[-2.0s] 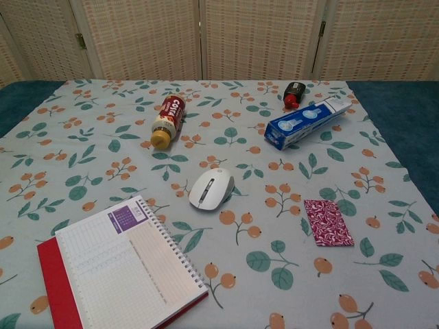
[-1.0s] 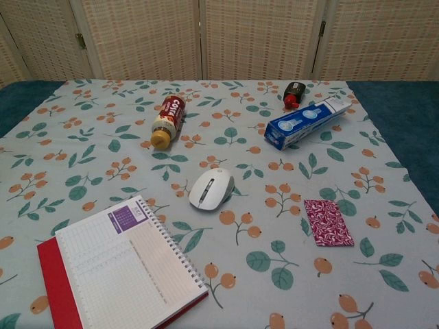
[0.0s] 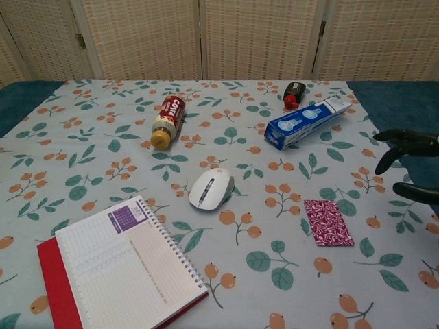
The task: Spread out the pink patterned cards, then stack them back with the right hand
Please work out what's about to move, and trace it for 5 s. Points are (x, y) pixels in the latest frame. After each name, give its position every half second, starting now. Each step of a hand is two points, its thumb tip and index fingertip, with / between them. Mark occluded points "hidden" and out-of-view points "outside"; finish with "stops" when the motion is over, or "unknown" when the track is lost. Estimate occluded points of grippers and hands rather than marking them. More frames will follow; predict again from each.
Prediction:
pink patterned card: (328, 222) (328, 222) (328, 222) (347, 221) (375, 221) (388, 221) stops
black and silver robot hand: (394, 187)/(377, 173) (333, 225)/(325, 208) (327, 236)/(320, 216) (344, 239)/(337, 219) (369, 245)/(360, 224) (373, 263)/(358, 238) (371, 267)/(358, 242) (361, 245)/(353, 225) (359, 241)/(348, 216) (355, 232)/(330, 186) (353, 234)/(324, 177)

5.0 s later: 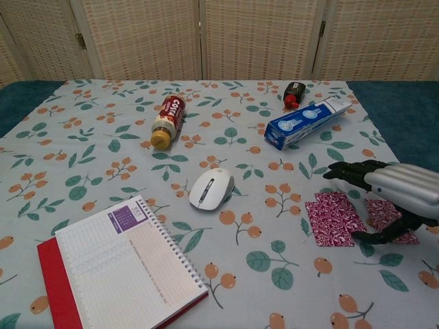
pink patterned card: (340, 212) (335, 204) (327, 193) (322, 184) (320, 181) stops
black and silver robot hand: (353, 234)/(324, 177) (348, 223)/(323, 168) (337, 212)/(315, 159) (329, 202)/(309, 152) (332, 196)/(313, 146) (352, 187)/(329, 134) (363, 204)/(335, 152) (357, 233)/(326, 183) (344, 244)/(314, 195) (338, 247)/(311, 200) (337, 248)/(311, 201)

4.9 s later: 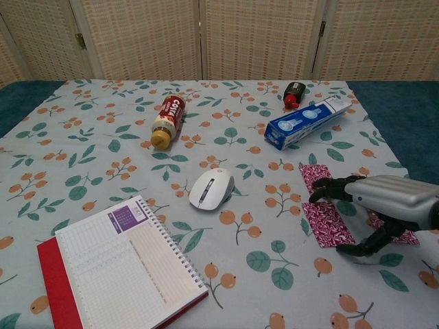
pink patterned card: (328, 224) (327, 223) (327, 215) (380, 209) (393, 214) (390, 217) stops
black and silver robot hand: (337, 248)/(311, 201) (335, 247)/(310, 201) (336, 237)/(311, 191) (388, 233)/(364, 184) (401, 237)/(378, 189) (400, 239)/(377, 194) (400, 240)/(376, 195) (401, 242)/(376, 195) (400, 243)/(374, 192) (383, 215)/(360, 167) (345, 194)/(327, 154)

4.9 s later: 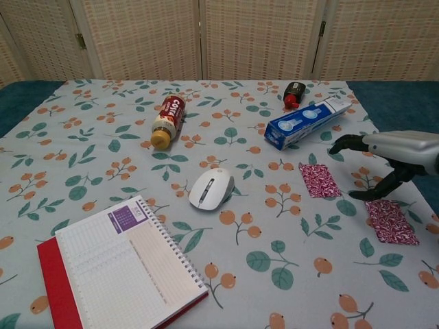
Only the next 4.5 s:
pink patterned card: (320, 181) (320, 181) (319, 180) (320, 180) (327, 169) (371, 189) (387, 208) (390, 215) (392, 216) (390, 219)
black and silver robot hand: (350, 194)/(331, 153) (328, 196)/(312, 158) (323, 198)/(309, 161) (324, 198)/(310, 162) (334, 186)/(322, 152) (384, 207)/(367, 171) (402, 228)/(382, 189) (403, 236)/(381, 194) (402, 239)/(379, 193) (402, 241)/(377, 192)

